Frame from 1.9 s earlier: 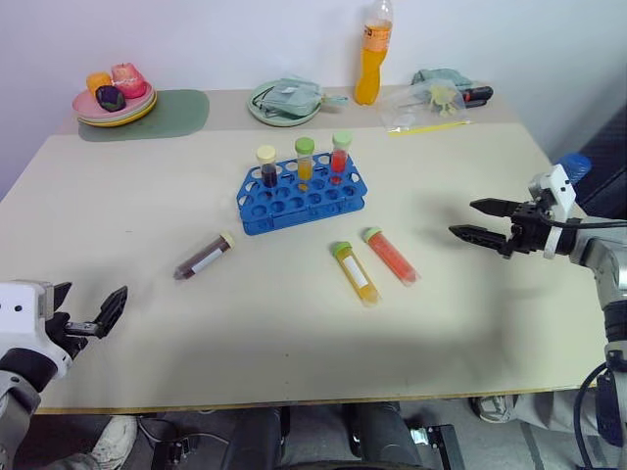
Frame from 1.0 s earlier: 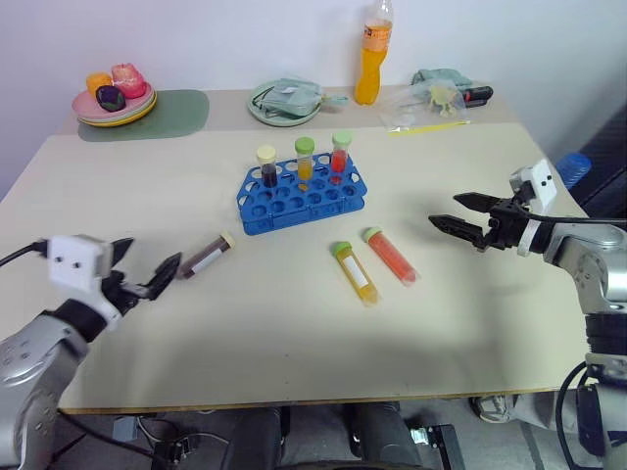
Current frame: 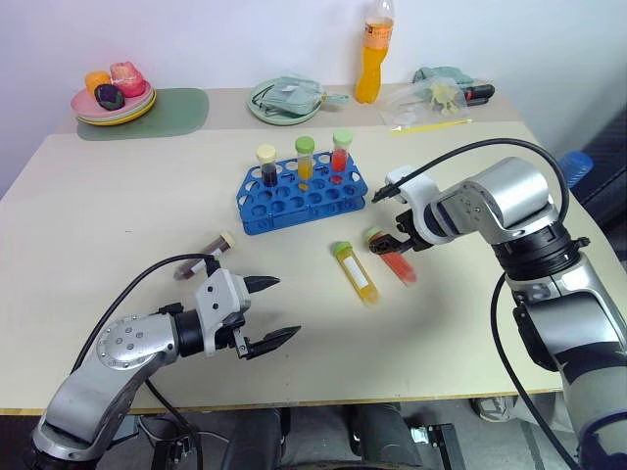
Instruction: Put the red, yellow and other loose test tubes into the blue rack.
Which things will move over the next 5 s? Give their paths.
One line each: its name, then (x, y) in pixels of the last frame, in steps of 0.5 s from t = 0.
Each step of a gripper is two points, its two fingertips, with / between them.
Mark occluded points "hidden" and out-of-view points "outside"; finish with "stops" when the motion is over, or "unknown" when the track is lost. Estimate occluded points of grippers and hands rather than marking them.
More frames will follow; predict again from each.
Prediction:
red test tube with green cap: (392, 257) (375, 212) (358, 167) (348, 148) (349, 158) (350, 167) (353, 180) stops
yellow test tube with green cap: (357, 273) (357, 273) (357, 273) (357, 273) (357, 273) (357, 273) (357, 273) (357, 273) (361, 270) (334, 218) (313, 164)
left gripper: (280, 280)/(301, 326) (269, 264)/(295, 305) (258, 248)/(289, 283) (251, 234)/(286, 267) (253, 231)/(288, 263) (254, 229)/(290, 260) (245, 242)/(279, 276) (254, 273)/(278, 316) (259, 284)/(282, 330) (251, 265)/(279, 306) (241, 236)/(276, 269)
right gripper: (370, 248)/(400, 232) (358, 204)/(385, 193) (346, 160)/(370, 154) (339, 142)/(360, 139) (341, 153)/(360, 149) (342, 160)/(362, 157) (368, 165)/(406, 149) (347, 233)/(381, 216) (347, 263)/(369, 251) (321, 217)/(340, 206) (300, 156)/(323, 149)

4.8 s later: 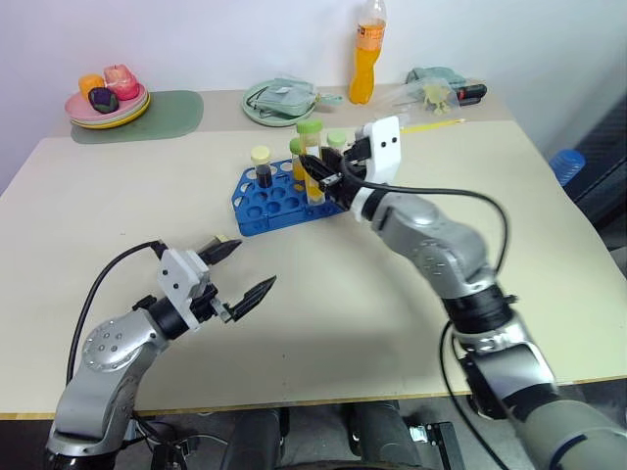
yellow test tube with green cap: (312, 163) (314, 166) (313, 171) (312, 180) (315, 188) stops
dark test tube with cream cap: (204, 257) (204, 257) (204, 257) (204, 257) (203, 256) (199, 254) (196, 253) (220, 230) (252, 202) (279, 179) (284, 179)
left gripper: (242, 241)/(276, 275) (238, 230)/(276, 260) (236, 224)/(276, 251) (219, 221)/(261, 245) (182, 213)/(224, 235) (191, 227)/(219, 244) (201, 241)/(214, 254) (221, 219)/(236, 228) (247, 192)/(265, 197) (269, 170)/(289, 171) (274, 168)/(295, 169)
right gripper: (299, 155)/(322, 147) (302, 158)/(324, 153) (303, 164)/(323, 160) (297, 162)/(325, 150) (302, 186)/(332, 146) (309, 243)/(328, 198) (316, 300)/(323, 251) (319, 282)/(331, 239) (322, 261)/(340, 224) (324, 244)/(348, 212) (324, 245)/(348, 213)

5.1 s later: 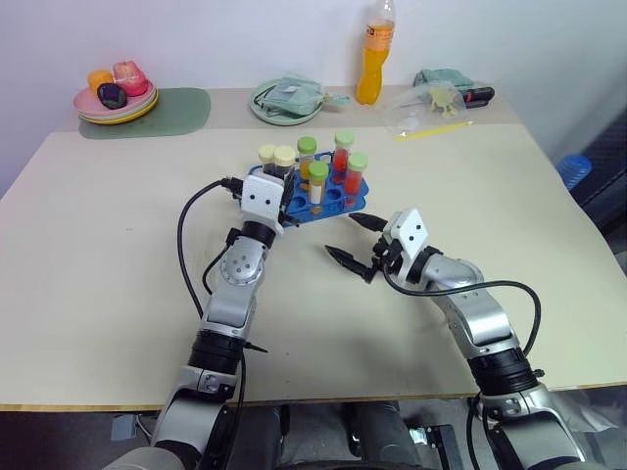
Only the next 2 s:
dark test tube with cream cap: (284, 179) (281, 180) (280, 186) (279, 192) (279, 194)
left gripper: (274, 168)/(295, 168) (270, 168)/(291, 168) (270, 175)/(291, 176) (203, 224)/(239, 237) (152, 261)/(195, 280)
right gripper: (324, 246)/(348, 214) (325, 247)/(349, 216) (325, 247)/(349, 216) (383, 245)/(405, 214) (419, 250)/(440, 219)

